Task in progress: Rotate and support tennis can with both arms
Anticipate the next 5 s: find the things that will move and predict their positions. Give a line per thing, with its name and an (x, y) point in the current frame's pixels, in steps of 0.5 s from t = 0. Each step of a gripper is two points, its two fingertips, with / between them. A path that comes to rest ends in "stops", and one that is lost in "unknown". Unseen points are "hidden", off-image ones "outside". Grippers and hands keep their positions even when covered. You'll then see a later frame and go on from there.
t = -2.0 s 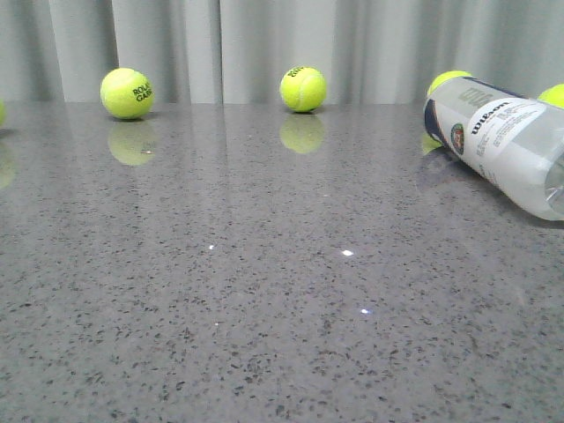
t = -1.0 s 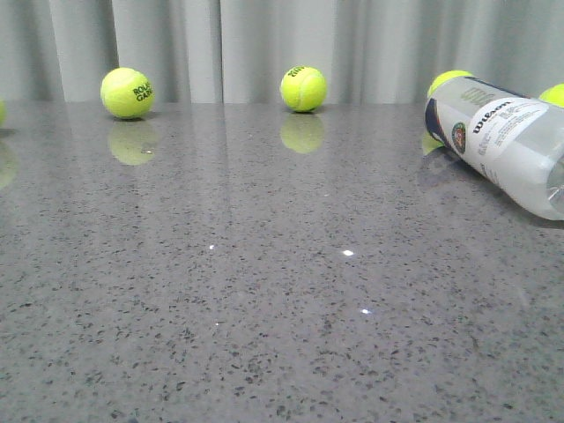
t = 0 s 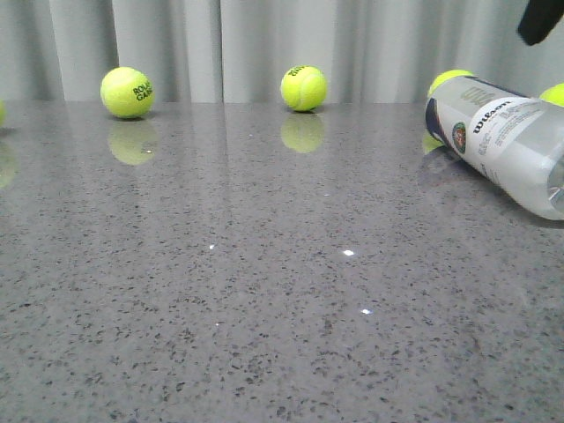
Wilson tennis ball can: (506, 144) (506, 144) (453, 122) (399, 101) (383, 126) (380, 142) stops
robot's right gripper: outside (509, 162)/outside (508, 157)/outside (412, 137)/(420, 120) (394, 201)/(383, 175) (400, 207)/(384, 176) (429, 121)/(409, 92) (455, 15)/(455, 15) outside outside outside

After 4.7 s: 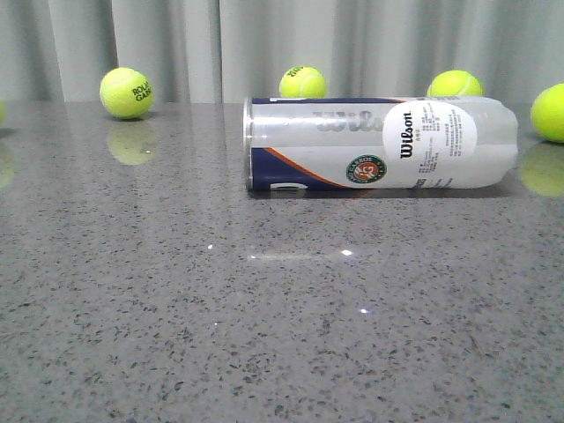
Wilson tennis ball can: (381, 143) (381, 143) (381, 143) (381, 143) (381, 143) (385, 133) (364, 87) (291, 26) (242, 40) (227, 56) (221, 57)
robot's left gripper: outside outside outside (38, 100)/(91, 66) (248, 138)/(285, 89) (347, 114)/(356, 97) (369, 48)/(371, 44) outside outside outside outside

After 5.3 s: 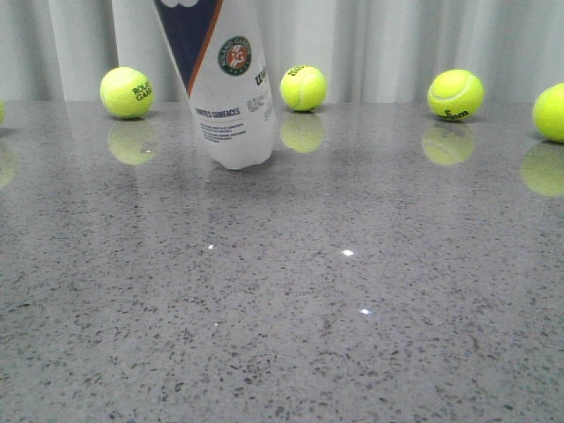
Wilson tennis ball can: (221, 52) (245, 49) stops

